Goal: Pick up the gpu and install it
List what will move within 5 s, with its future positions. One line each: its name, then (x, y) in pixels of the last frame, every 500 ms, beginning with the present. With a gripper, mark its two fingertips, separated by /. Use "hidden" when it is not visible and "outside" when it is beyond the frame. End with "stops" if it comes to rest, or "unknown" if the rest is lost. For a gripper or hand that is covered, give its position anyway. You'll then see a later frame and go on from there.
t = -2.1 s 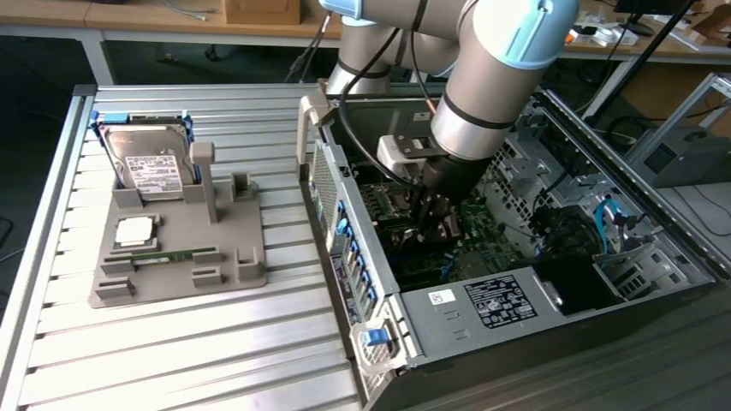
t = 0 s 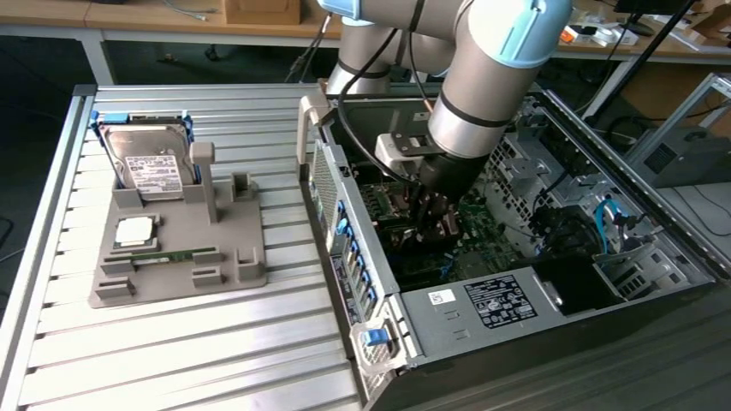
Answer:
gripper: (410, 233)/(414, 243) (410, 234)/(414, 243) (410, 233)/(414, 243) (409, 231)/(415, 245) (409, 229)/(415, 243) (410, 224)/(416, 238) (410, 224)/(416, 238) (409, 221)/(417, 241) (408, 218)/(419, 243) (410, 213)/(421, 238) (411, 210)/(422, 235)

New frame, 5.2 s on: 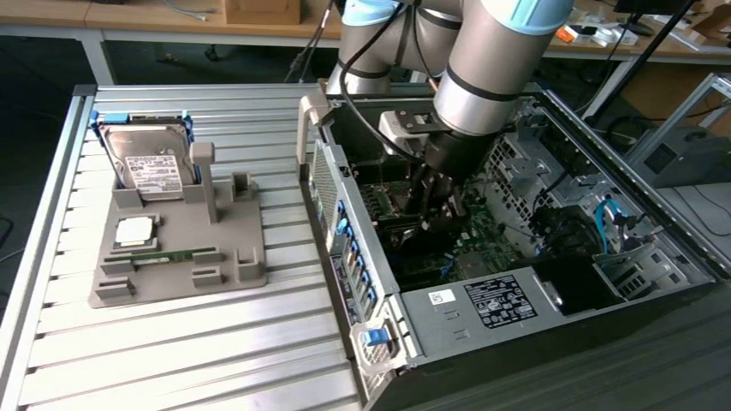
gripper: (412, 213)/(421, 233) (416, 223)/(417, 225) (429, 222)/(430, 222) (440, 220)/(440, 221) (441, 220)/(442, 221) (441, 220)/(442, 221) (441, 220)/(442, 221) (428, 222)/(428, 223) (414, 224)/(414, 225) (405, 226)/(405, 227) (400, 228)/(400, 228)

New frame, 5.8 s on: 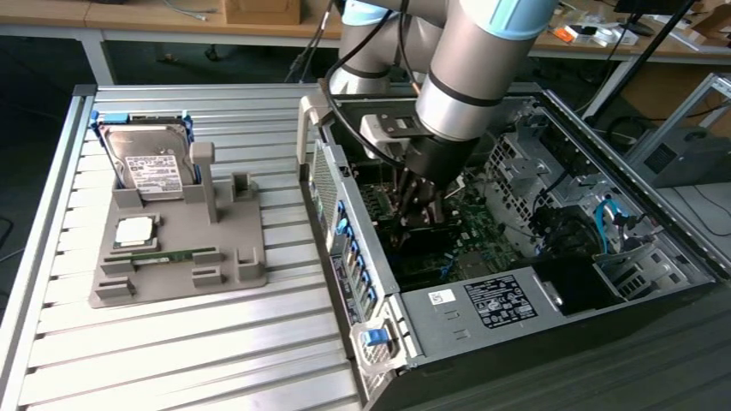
gripper: (398, 229)/(398, 230) (397, 230)/(398, 231) (397, 232)/(397, 232) (396, 232)/(397, 233) (397, 231)/(397, 232) (398, 228)/(398, 228) (396, 227)/(397, 228) (391, 224)/(391, 224) (384, 222)/(384, 223) stops

